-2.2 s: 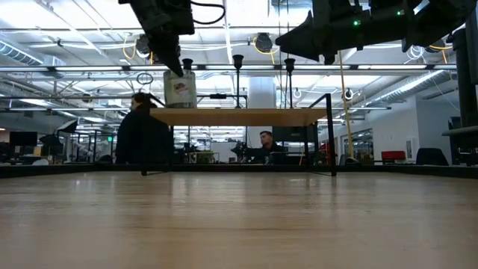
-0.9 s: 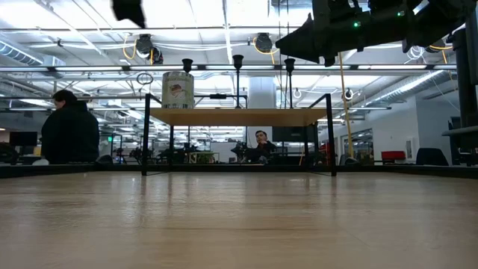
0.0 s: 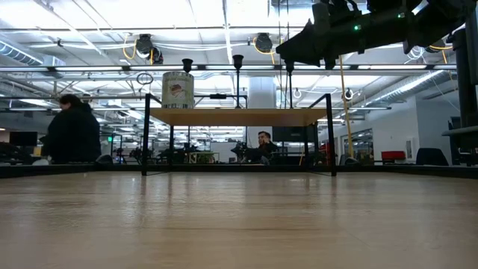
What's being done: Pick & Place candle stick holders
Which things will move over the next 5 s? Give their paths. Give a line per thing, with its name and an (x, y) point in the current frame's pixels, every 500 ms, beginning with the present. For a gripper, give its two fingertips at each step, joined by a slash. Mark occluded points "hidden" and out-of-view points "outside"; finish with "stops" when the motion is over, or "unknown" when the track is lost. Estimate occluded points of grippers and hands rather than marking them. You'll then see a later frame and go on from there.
glass candle holder with label: hidden hidden hidden hidden hidden hidden (79, 121) (206, 80) (233, 80) (231, 88) (231, 90)
robot's left gripper: outside outside outside outside outside outside (74, 99)/(74, 99) (202, 51)/(202, 51) (232, 65)/(232, 65) (231, 73)/(231, 72) (240, 69)/(238, 68)
robot's right gripper: (281, 49)/(284, 54) (281, 49)/(284, 53) (281, 49)/(284, 53) (281, 49)/(284, 53) (281, 49)/(284, 53) (281, 49)/(284, 53) (282, 51)/(286, 54) (301, 58)/(303, 63) (301, 59)/(304, 63) (301, 60)/(304, 64) (305, 55)/(304, 58)

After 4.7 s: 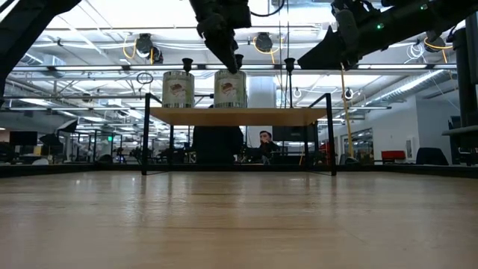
glass candle holder with label: hidden hidden hidden hidden hidden hidden (402, 89) (334, 82) (300, 86) (302, 90) (304, 90)
robot's left gripper: (237, 73)/(235, 72) (239, 59)/(237, 58) (217, 28)/(216, 27) (213, 30)/(211, 28) (221, 31)/(219, 29) (222, 31)/(220, 30) (205, 37)/(203, 37) (194, 27)/(192, 28) (183, 17)/(181, 17) (178, 25)/(178, 25) (178, 27)/(177, 27)
robot's right gripper: (302, 61)/(304, 65) (311, 44)/(307, 50) (361, 14)/(348, 32) (474, 40)/(456, 69) outside outside (462, 60)/(462, 60) (311, 41)/(311, 41) (306, 78)/(306, 78) (310, 69)/(310, 69) (305, 68)/(305, 68)

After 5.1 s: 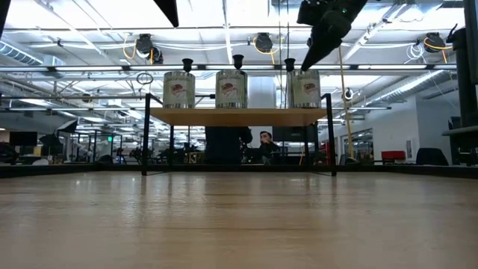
robot's left gripper: (178, 27)/(177, 27) (177, 27)/(177, 27) (178, 26)/(177, 27) (178, 26)/(178, 26) outside outside (125, 49)/(123, 47) (132, 67)/(130, 66) (131, 71)/(128, 70) (129, 89)/(126, 88) (129, 90)/(126, 89)
robot's right gripper: (305, 67)/(304, 68) (304, 60)/(303, 61) (325, 77)/(325, 78) (315, 77)/(316, 77) (329, 30)/(329, 31) (340, 25)/(339, 26) (347, 44)/(346, 45) (355, 55)/(354, 56) (362, 61)/(361, 62) (363, 75)/(362, 76) (363, 79)/(362, 80)

